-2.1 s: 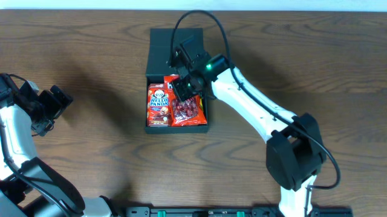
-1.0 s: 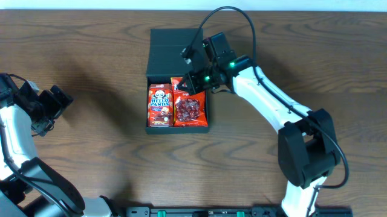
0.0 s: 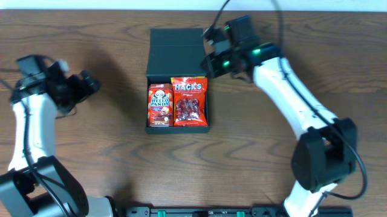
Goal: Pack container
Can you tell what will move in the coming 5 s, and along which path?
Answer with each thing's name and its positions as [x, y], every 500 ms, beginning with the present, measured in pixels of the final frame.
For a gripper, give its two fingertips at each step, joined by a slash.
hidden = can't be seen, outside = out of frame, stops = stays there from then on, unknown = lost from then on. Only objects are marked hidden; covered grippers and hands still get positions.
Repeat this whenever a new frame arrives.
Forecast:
dark green box with hinged lid: [177, 82] [177, 82] [177, 82] [177, 82] [178, 82] [177, 77] [176, 71] [174, 69] [173, 72] [172, 81] [172, 96]
robot's left gripper: [79, 97]/[101, 81] [114, 73]/[115, 73] [129, 83]/[129, 82] [135, 68]/[135, 67] [148, 57]/[148, 57] [150, 59]/[150, 59] [149, 51]/[149, 50] [156, 46]/[157, 45] [160, 47]/[160, 47] [161, 49]/[161, 49] [163, 39]/[163, 39]
robot's right gripper: [205, 63]/[205, 63] [219, 64]/[219, 64] [212, 68]/[212, 68] [207, 65]/[207, 65] [205, 63]/[205, 63] [201, 62]/[201, 62] [195, 59]/[195, 59] [192, 60]/[192, 60] [191, 57]/[191, 57] [191, 54]/[191, 54] [181, 58]/[181, 58]

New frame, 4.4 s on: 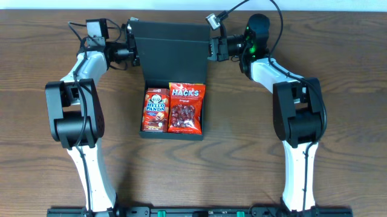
dark green box with hinged lid: [172, 78] [172, 93] [172, 109] [172, 114] stops
robot's left gripper: [161, 49]/[161, 48] [163, 41]/[163, 41] [163, 42]/[163, 42] [152, 55]/[153, 55] [133, 41]/[133, 41] [130, 54]/[130, 54] [118, 60]/[119, 60] [143, 85]/[144, 85] [161, 103]/[161, 103] [170, 109]/[170, 109] [172, 112]/[172, 112]
robot's right gripper: [191, 54]/[191, 54] [181, 57]/[181, 57] [190, 52]/[190, 52] [193, 48]/[193, 48] [215, 37]/[215, 37] [235, 30]/[235, 30] [269, 20]/[269, 20] [240, 105]/[240, 105] [208, 139]/[208, 139] [192, 152]/[192, 152] [185, 147]/[185, 147]

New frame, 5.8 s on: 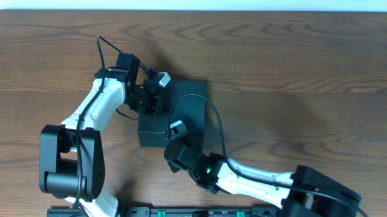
robot's left gripper: [172, 112]/[172, 112] [172, 112]/[172, 112] [163, 98]/[163, 98] [106, 72]/[107, 72] [70, 78]/[88, 74] [63, 87]/[92, 77] [57, 91]/[88, 80] [45, 101]/[85, 92] [64, 137]/[97, 125] [79, 146]/[108, 135] [84, 144]/[113, 134]
robot's right gripper: [173, 146]/[173, 146] [178, 140]/[178, 140] [196, 116]/[196, 116] [253, 97]/[253, 97] [262, 103]/[286, 103] [258, 121]/[287, 122] [257, 128]/[286, 130] stops

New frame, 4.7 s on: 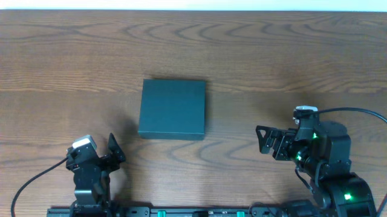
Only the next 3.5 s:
robot's right gripper: [257, 128]/[286, 130] [257, 128]/[286, 130] [257, 128]/[286, 130] [267, 132]/[300, 129] [266, 147]/[300, 136] [259, 148]/[289, 139] stops

